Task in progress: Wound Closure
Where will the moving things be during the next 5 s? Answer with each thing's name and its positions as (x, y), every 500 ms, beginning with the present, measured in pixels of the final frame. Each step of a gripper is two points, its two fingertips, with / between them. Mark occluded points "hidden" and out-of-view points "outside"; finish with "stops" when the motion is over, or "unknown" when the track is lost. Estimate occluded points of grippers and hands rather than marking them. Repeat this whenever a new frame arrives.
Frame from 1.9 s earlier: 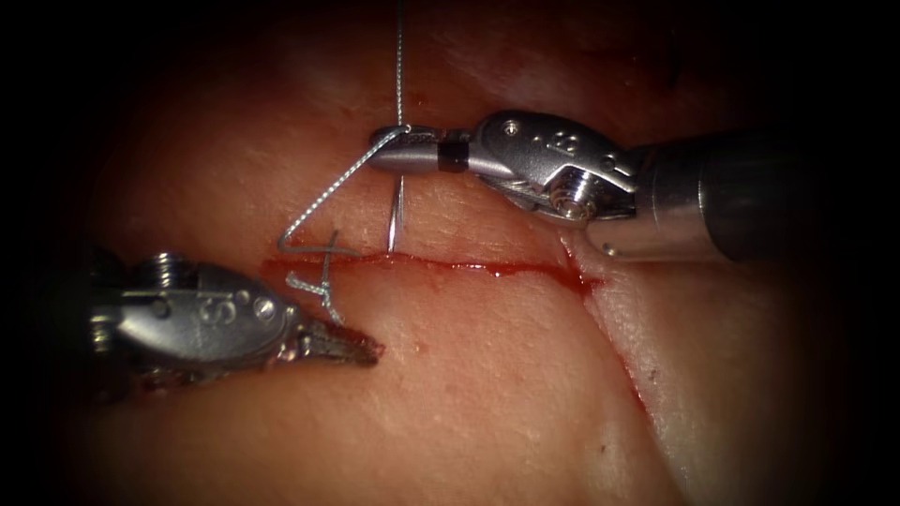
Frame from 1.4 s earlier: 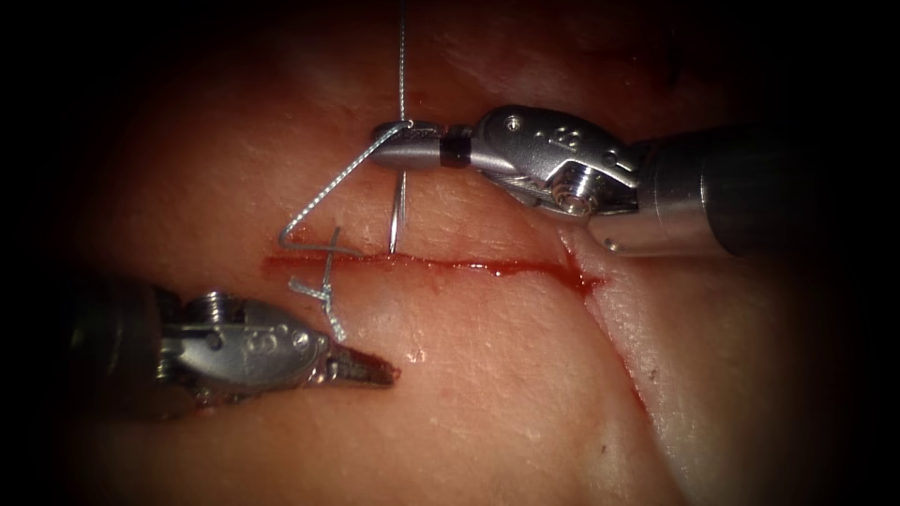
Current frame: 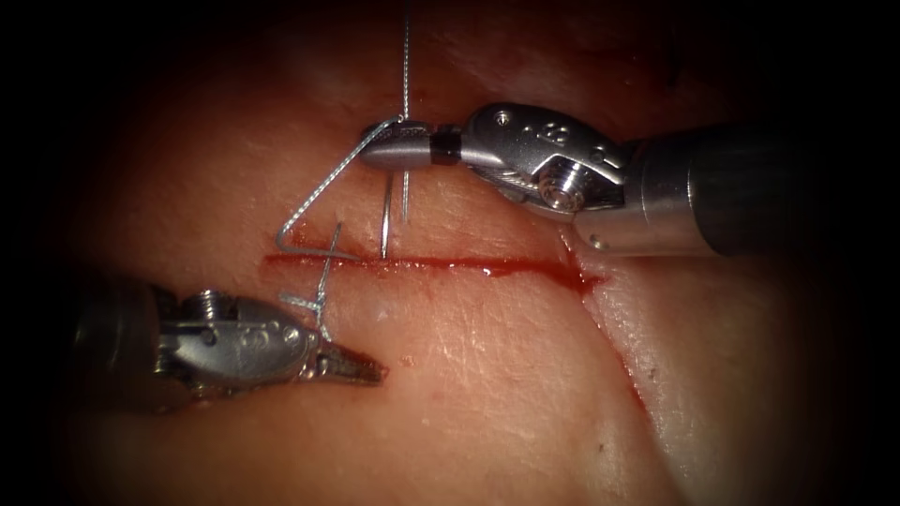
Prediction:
curved suture needle: (387, 218) (387, 221) (386, 242) (381, 291) (380, 310) (386, 287) (392, 273) (395, 262) (393, 302) (401, 376) (392, 328)
braided suture thread: (350, 160) (349, 159) (346, 169) (338, 193) (335, 197) (339, 178) (342, 165) (345, 156) (352, 164) (379, 182) (385, 196)
left gripper: (387, 370)/(380, 382) (387, 370)/(380, 382) (384, 371)/(377, 383) (379, 370)/(372, 383) (373, 365)/(366, 379) (376, 350)/(369, 376) (392, 322)/(383, 376) (413, 309)/(404, 376) (416, 340)/(411, 373) (438, 421)/(431, 446) (427, 368)/(421, 398)
right gripper: (361, 135)/(359, 155) (361, 142)/(359, 162) (359, 172)/(357, 191) (352, 225)/(350, 244) (397, 235)/(396, 275) (455, 209)/(455, 271) (475, 209)/(474, 271) (483, 212)/(481, 274) (480, 214)/(478, 277) (480, 215)/(478, 277) (487, 217)/(486, 284)

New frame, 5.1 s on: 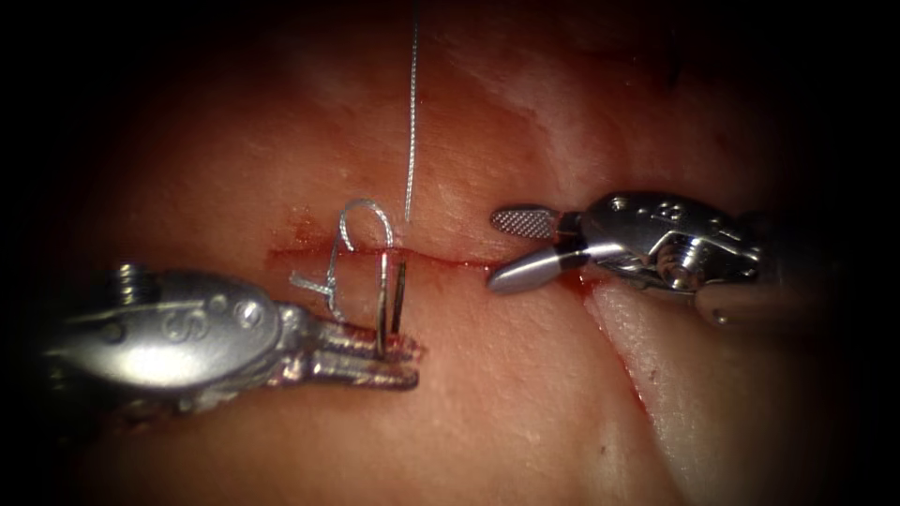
curved suture needle: (390, 312) (373, 14) (346, 48) (319, 81) (304, 103) (307, 110) (321, 161) (283, 165) (206, 117) (188, 113) (204, 135)
braided suture thread: (385, 198) (399, 155) (397, 154) (394, 152) (394, 153) (396, 156) (407, 188) (405, 190) (391, 160) (388, 148) (399, 148)
left gripper: (423, 350)/(418, 381) (377, 31)/(375, 51) (360, 70)/(360, 95) (342, 110)/(344, 139) (335, 138)/(337, 171) (338, 146)/(342, 180) (350, 202)/(352, 233) (307, 208)/(307, 234) (222, 159)/(222, 179) (199, 148)/(200, 171) (212, 162)/(215, 192)
right gripper: (489, 218)/(488, 285) (470, 243)/(458, 333) (438, 258)/(426, 331) (407, 272)/(394, 330) (385, 275)/(368, 342) (387, 299)/(376, 342) (411, 363)/(406, 380) (424, 354)/(416, 393) (422, 290)/(408, 364) (408, 282)/(397, 340) (396, 322)/(391, 340)

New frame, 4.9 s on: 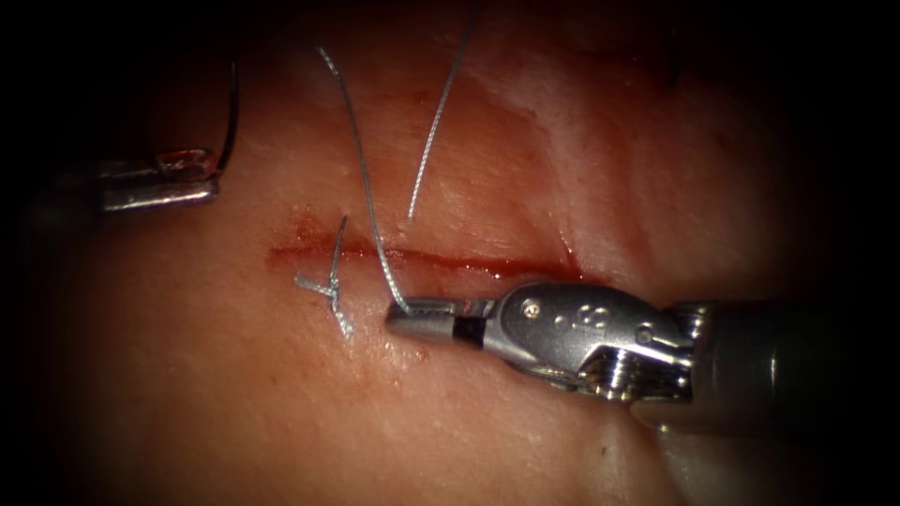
curved suture needle: (204, 134) (206, 141) (208, 148) (198, 153) (233, 168) (250, 177) (253, 176) (229, 155) (234, 153) (249, 164) (257, 168)
braided suture thread: (391, 148) (433, 148) (475, 148) (464, 147) (476, 143) (503, 174) (535, 206) (550, 208) (552, 202) (548, 180) (558, 185)
left gripper: (214, 159)/(217, 188) (207, 172)/(210, 204) (201, 186)/(202, 221) (192, 187)/(194, 213) (238, 208)/(241, 240) (259, 224)/(262, 259) (256, 225)/(259, 262) (220, 200)/(223, 237) (234, 198)/(238, 234) (255, 212)/(259, 248) (265, 218)/(268, 255)
right gripper: (390, 306)/(385, 322) (420, 383)/(414, 414) (451, 460)/(443, 504) (467, 339)/(447, 437) (400, 301)/(388, 347) (445, 361)/(441, 377) (535, 417)/(528, 460) (553, 385)/(540, 482) (494, 303)/(471, 398) (424, 306)/(409, 360) (395, 329)/(390, 344)

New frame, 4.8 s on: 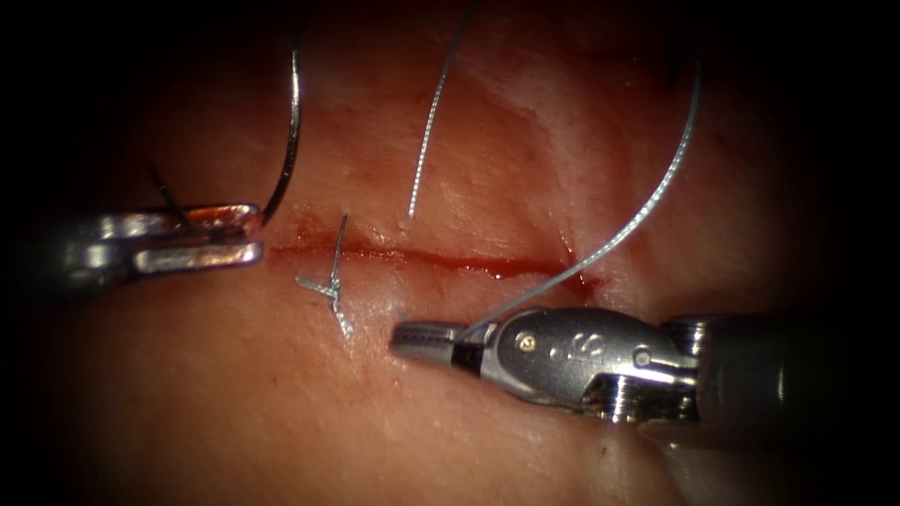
curved suture needle: (253, 166) (264, 171) (273, 175) (280, 178) (287, 181) (297, 189) (300, 191) (297, 194) stops
braided suture thread: (541, 157) (582, 226) (598, 254) (598, 255) (598, 256) (599, 256) (598, 254) (599, 256) (598, 254) (596, 260) (593, 260)
left gripper: (260, 215)/(263, 252) (273, 222)/(276, 260) (283, 227)/(286, 265) (290, 230)/(293, 268) (297, 233)/(301, 271) (308, 243)/(312, 280) (311, 247)/(315, 284) (305, 252)/(309, 290) (308, 254)/(312, 292) stops
right gripper: (395, 329)/(390, 344) outside outside outside outside outside (420, 271)/(371, 398) (430, 309)/(392, 401) (481, 371)/(474, 385) (583, 459)/(568, 485) (556, 390)/(519, 459)

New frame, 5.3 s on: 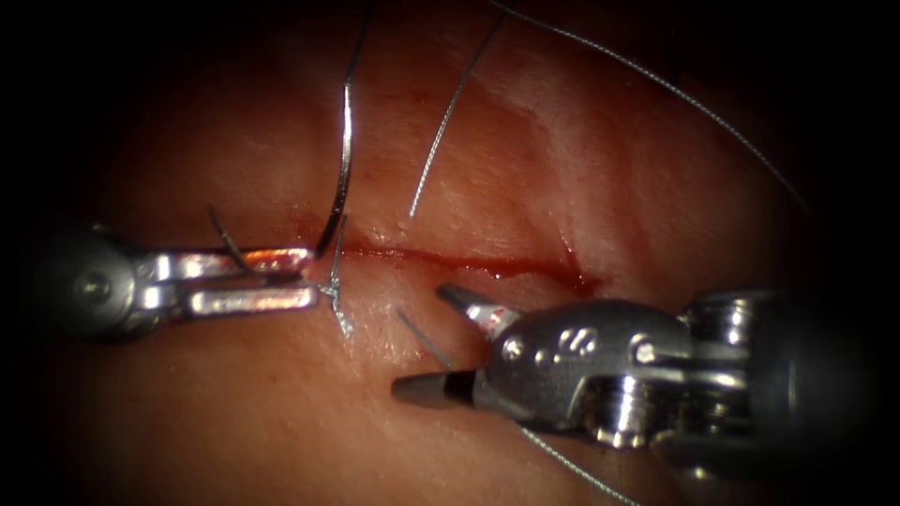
braided suture thread: (592, 260) (591, 260) (587, 261) (579, 262) (575, 260) (574, 257) (571, 260) (561, 261) (561, 261) (562, 259) (555, 261)
right gripper: (439, 290)/(391, 388) (461, 350)/(436, 402) (502, 426)/(495, 442) outside (487, 296)/(441, 395) (432, 302)/(398, 375) (508, 436)/(501, 451) (615, 485)/(584, 504) (453, 299)/(413, 392) (419, 329)/(412, 344) (475, 424)/(468, 439)

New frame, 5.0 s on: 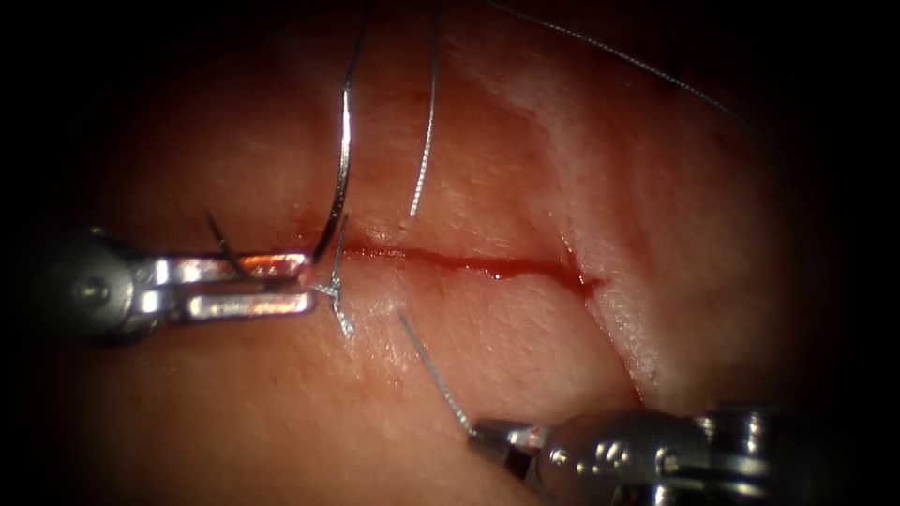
curved suture needle: (300, 204) (300, 204) (300, 204) (300, 204) (300, 204) (300, 204) (300, 204) (298, 205) (288, 205) (274, 195) (263, 187)
left gripper: (311, 263)/(314, 302) (312, 263)/(315, 302) (312, 263)/(315, 302) (312, 263)/(315, 302) (309, 263)/(312, 302) (310, 263)/(314, 302) (311, 264)/(315, 303) (308, 265)/(312, 304) (298, 264)/(301, 303) (283, 253)/(287, 292) (271, 245)/(276, 282)
right gripper: (475, 424)/(468, 439) (572, 475)/(541, 504) (447, 312)/(406, 409) (405, 323)/(399, 339) (454, 410)/(447, 424) outside (509, 330)/(464, 432) (466, 331)/(439, 391) (440, 351)/(431, 366) (494, 435)/(486, 444) (537, 502)/(530, 504)

